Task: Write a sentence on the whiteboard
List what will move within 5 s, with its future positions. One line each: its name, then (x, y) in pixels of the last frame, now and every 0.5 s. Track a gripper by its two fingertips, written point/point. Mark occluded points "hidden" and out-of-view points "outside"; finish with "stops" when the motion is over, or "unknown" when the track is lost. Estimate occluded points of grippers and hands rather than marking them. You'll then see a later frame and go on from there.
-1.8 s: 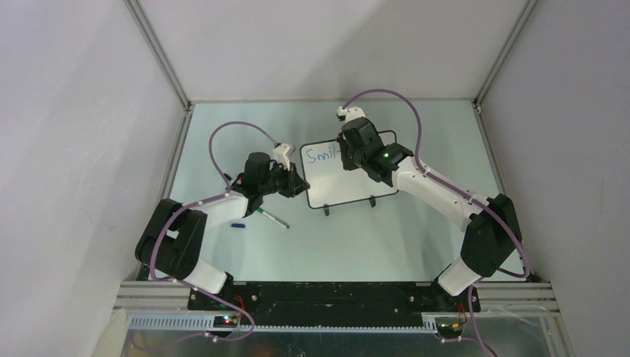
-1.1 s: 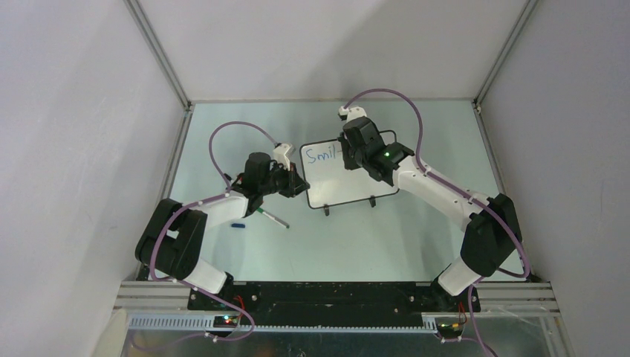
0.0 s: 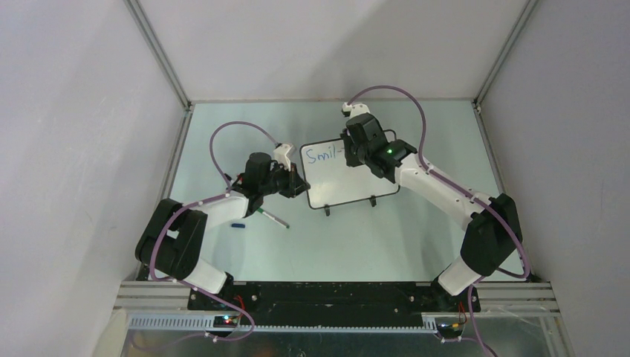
robot's right gripper: (349, 154)/(350, 153) (348, 152)/(349, 152) (346, 153)/(347, 153) (344, 155)/(346, 154) (346, 157)/(348, 157) (347, 158)/(349, 157) (349, 158)/(350, 157) (353, 157)/(354, 156) (354, 157)/(355, 157) (359, 161)/(360, 161) (365, 170)/(367, 170)

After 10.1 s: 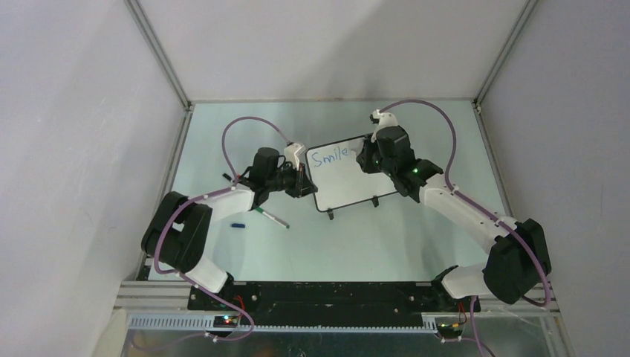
robot's right gripper: (359, 158)/(361, 157) (359, 159)/(361, 159) (360, 159)/(361, 159) (360, 159)/(362, 159) (361, 161)/(363, 161) (359, 157)/(360, 157) (415, 135)/(416, 136) (408, 164)/(409, 165) (403, 169)/(404, 170) (405, 177)/(405, 178) (406, 186)/(407, 186)

